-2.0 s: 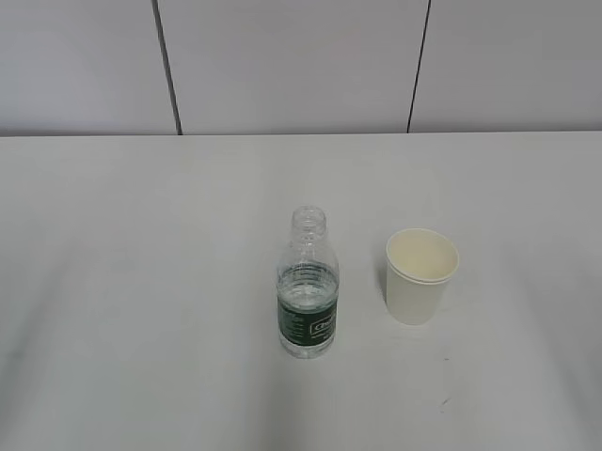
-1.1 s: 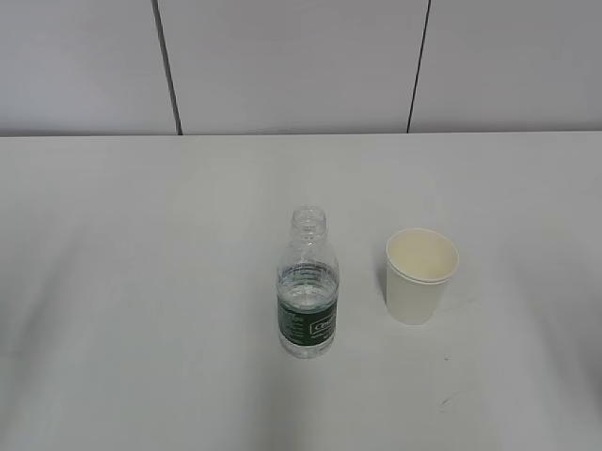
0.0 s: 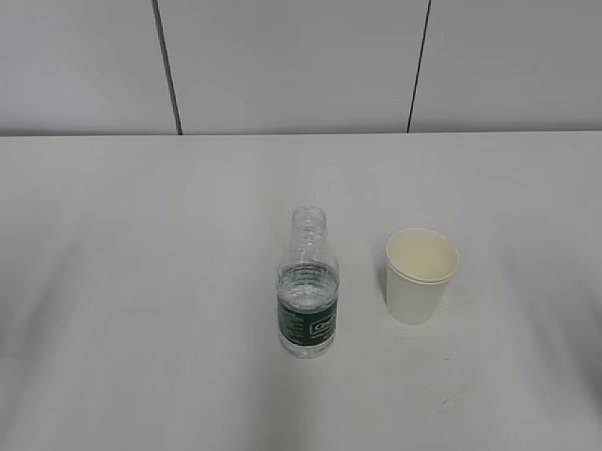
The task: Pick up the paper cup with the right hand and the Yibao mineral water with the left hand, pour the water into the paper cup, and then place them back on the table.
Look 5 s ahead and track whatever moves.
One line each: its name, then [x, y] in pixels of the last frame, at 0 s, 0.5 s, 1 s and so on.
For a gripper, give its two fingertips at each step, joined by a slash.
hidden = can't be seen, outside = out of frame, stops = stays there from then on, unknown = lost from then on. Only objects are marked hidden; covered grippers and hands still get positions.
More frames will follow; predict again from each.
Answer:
robot's left gripper: outside outside outside outside/[32, 237] [42, 239]/[88, 260] [112, 272]/[148, 297] [131, 307]/[163, 334] [137, 292]/[171, 321] [171, 288]/[204, 322] [186, 297]/[219, 329] [187, 295]/[220, 327]
robot's right gripper: outside outside [571, 254]/outside [529, 275]/[583, 249] [487, 301]/[532, 271] [473, 346]/[515, 321] [468, 352]/[508, 326] [465, 343]/[511, 314] [443, 330]/[485, 300] [427, 321]/[466, 293] [408, 305]/[442, 273]

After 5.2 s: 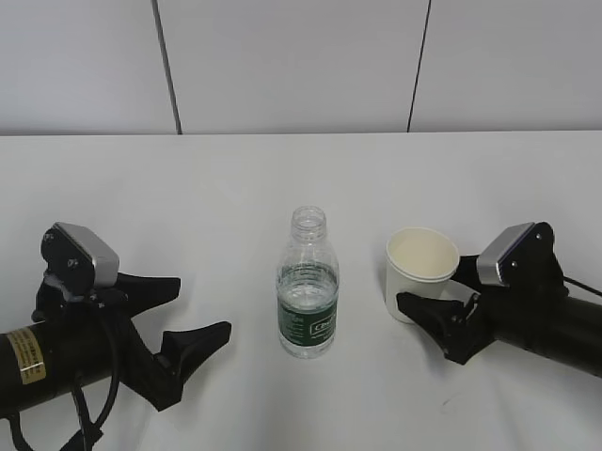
clear water bottle with green label: [308, 288] [308, 288] [308, 288] [308, 288] [308, 288] [308, 288] [308, 287] [307, 285] [305, 283] [300, 269] [289, 243]
white paper cup: [420, 274] [418, 275] [416, 275] [414, 275] [415, 268] [416, 265] [416, 265] [416, 265] [415, 267] [412, 268] [409, 269]
robot's left gripper: [187, 295]/[220, 327] [187, 295]/[220, 327] [187, 296]/[219, 327] [200, 306]/[229, 341] [237, 278]/[262, 313] [255, 277]/[282, 314] [307, 284]/[334, 325] [305, 277]/[331, 309] [307, 279]/[329, 305] [308, 278]/[327, 301] [293, 242]/[314, 266]
robot's right gripper: [404, 300]/[437, 267] [396, 312]/[427, 280] [390, 307]/[416, 275] [390, 306]/[412, 277] [390, 297]/[412, 269] [391, 296]/[413, 268] [391, 296]/[413, 268] [391, 296]/[413, 268] [391, 296]/[413, 268] [390, 299]/[411, 270] [385, 295]/[404, 267]

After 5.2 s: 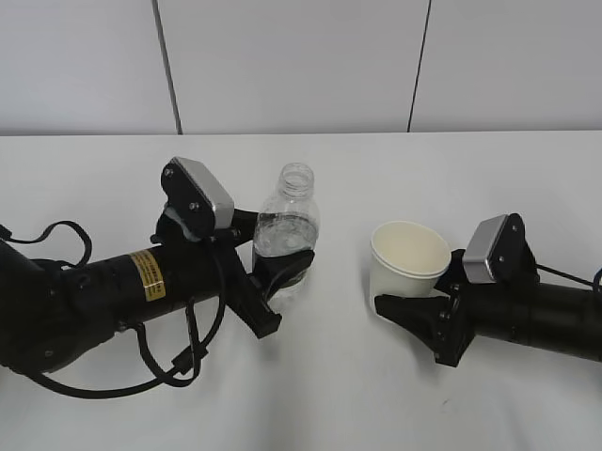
clear water bottle with green label: [285, 234] [273, 213] [264, 197] stops
white paper cup: [407, 270] [382, 280] [358, 289] [342, 290] [337, 293] [330, 301] [329, 302] [328, 304] [327, 305] [326, 308] [327, 312]
robot's left gripper: [286, 226]/[307, 251] [264, 191]/[286, 220] [262, 180]/[281, 213] [263, 179]/[279, 213] [265, 177]/[278, 211] [267, 176]/[277, 211] [268, 176]/[276, 211] [270, 177]/[274, 210] [272, 178]/[273, 210] [272, 177]/[272, 209] [268, 172]/[268, 203]
robot's right gripper: [382, 302]/[400, 272] [370, 314]/[386, 281] [335, 326]/[350, 289] [318, 326]/[334, 288] [315, 330]/[331, 292] [310, 337]/[324, 298] [310, 337]/[324, 298] [308, 341]/[321, 301] [308, 341]/[320, 301] [308, 343]/[320, 303] [309, 349]/[322, 308]

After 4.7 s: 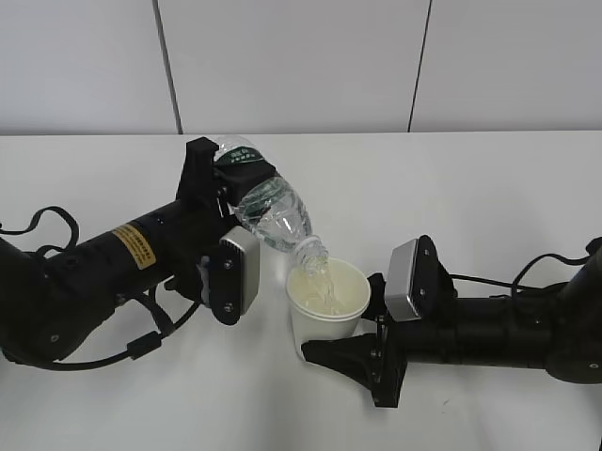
clear water bottle with green label: [266, 198] [263, 197] [263, 197] [258, 198] [252, 198] [267, 232] [282, 266] [293, 288] [284, 262] [275, 235] [271, 228]
white paper cup: [326, 310] [327, 314] [327, 314] [328, 311] [328, 307] [352, 285] [376, 263] [394, 248] [391, 263] [388, 278] [390, 279]
robot's left gripper: [271, 175]/[270, 206] [268, 172]/[267, 202] [268, 171]/[266, 201] [262, 167]/[269, 201] [253, 187]/[276, 214] [252, 208]/[277, 223] [289, 267]/[309, 291] [297, 286]/[314, 314] [282, 250]/[303, 272] [277, 226]/[300, 242] [274, 230]/[297, 245]
robot's right gripper: [308, 346]/[321, 306] [309, 350]/[322, 309] [310, 351]/[322, 310] [310, 347]/[323, 307] [311, 342]/[324, 302] [325, 320]/[344, 286] [344, 288]/[369, 260] [374, 276]/[404, 254] [366, 308]/[393, 279] [362, 316]/[388, 285] [369, 307]/[397, 279]

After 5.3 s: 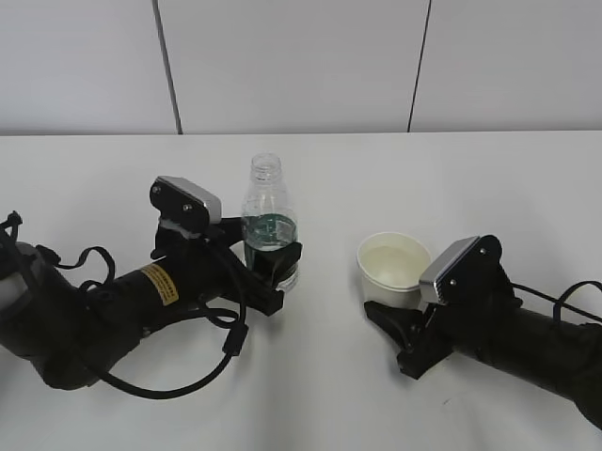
clear water bottle with green label: [269, 226] [261, 224] [248, 219] [257, 224] [265, 226] stops
robot's left gripper: [264, 229]/[295, 248] [242, 235]/[274, 253] [231, 235]/[263, 253] [244, 243]/[274, 264] [237, 255]/[267, 278] [185, 260]/[218, 277] [149, 248]/[187, 259] [88, 238]/[128, 244] [64, 261]/[106, 264] [57, 241]/[100, 243] [56, 225]/[99, 226]
robot's right gripper: [370, 306]/[398, 278] [369, 307]/[397, 281] [366, 313]/[400, 282] [367, 321]/[403, 289] [377, 332]/[414, 301] [398, 349]/[438, 321] [434, 332]/[480, 314] [498, 307]/[548, 303] [493, 289]/[541, 285] [490, 266]/[537, 263] [504, 231]/[553, 226]

